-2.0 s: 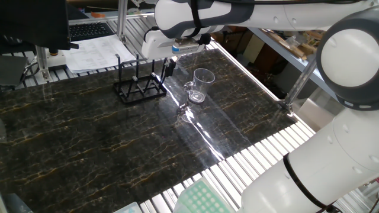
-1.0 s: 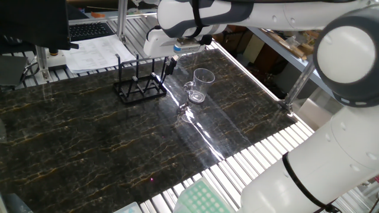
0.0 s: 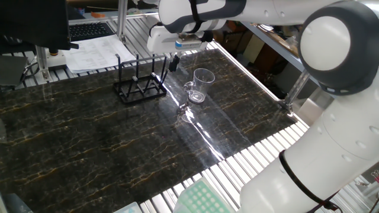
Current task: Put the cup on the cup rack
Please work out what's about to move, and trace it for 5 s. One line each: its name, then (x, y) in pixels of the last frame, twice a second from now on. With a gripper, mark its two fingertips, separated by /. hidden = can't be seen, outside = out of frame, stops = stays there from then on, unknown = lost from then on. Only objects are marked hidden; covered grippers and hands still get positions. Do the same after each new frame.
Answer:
gripper: (172, 71)/(172, 71) (172, 73)/(172, 73) (173, 74)/(173, 74) (174, 74)/(174, 74) (174, 74)/(174, 74) (175, 74)/(175, 74) (178, 74)/(178, 74) (179, 74)/(179, 74) (190, 72)/(190, 72) (195, 71)/(195, 71) (195, 73)/(195, 73)

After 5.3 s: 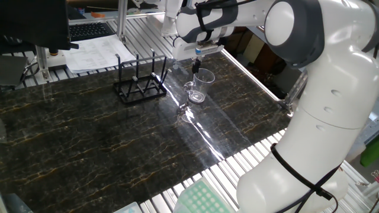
gripper: (195, 73)/(195, 73) (195, 73)/(195, 73) (195, 72)/(195, 72) (198, 72)/(198, 72) (202, 72)/(202, 72) (202, 75)/(202, 75) (200, 76)/(200, 76) (197, 79)/(197, 79) (194, 81)/(194, 81) (188, 86)/(188, 86) (187, 88)/(187, 88)

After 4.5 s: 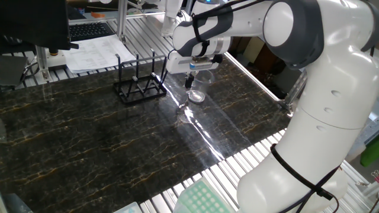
clear cup with handle: (200, 85) (200, 85) (200, 85) (200, 85) (200, 85) (200, 86) (199, 88) (195, 96) (199, 101) (204, 106) (204, 106)
gripper: (187, 88)/(187, 88) (188, 88)/(188, 88) (193, 81)/(193, 81) (201, 76)/(201, 76) (203, 76)/(203, 76) (202, 83)/(202, 83) (202, 88)/(202, 88) (198, 94)/(198, 94) (196, 91)/(196, 91) (194, 84)/(194, 84) (193, 75)/(193, 75)

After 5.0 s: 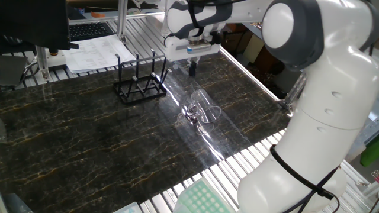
gripper: (192, 76)/(192, 76) (197, 75)/(197, 75) (197, 75)/(197, 75) (197, 75)/(197, 75) (197, 75)/(197, 75) (206, 73)/(188, 76) (205, 76)/(189, 79) (206, 77)/(189, 80) (206, 80)/(189, 83) (206, 82)/(189, 84) (206, 83)/(189, 85)

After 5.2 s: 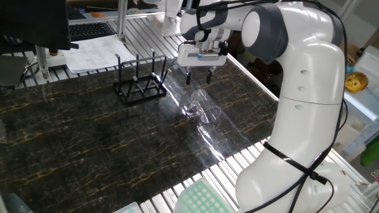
gripper: (206, 84)/(189, 85) (206, 84)/(188, 85) (204, 86)/(187, 86) (204, 88)/(187, 88) (206, 89)/(189, 90) (205, 91)/(188, 92) (206, 93)/(188, 94) (206, 95)/(188, 96) (207, 96)/(190, 98) stops

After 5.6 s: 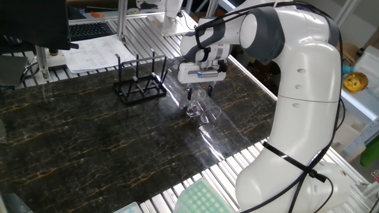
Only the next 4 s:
clear cup with handle: (204, 106) (204, 106) (204, 106) (204, 106) (204, 105) (204, 95) (204, 83) (201, 72) (198, 59)
gripper: (207, 98)/(190, 100) (207, 98)/(190, 100) (207, 98)/(190, 100) (207, 98)/(190, 100) (205, 96)/(191, 98) (206, 87)/(191, 89) (206, 76)/(191, 77) (206, 66)/(189, 66) (205, 53)/(188, 51)

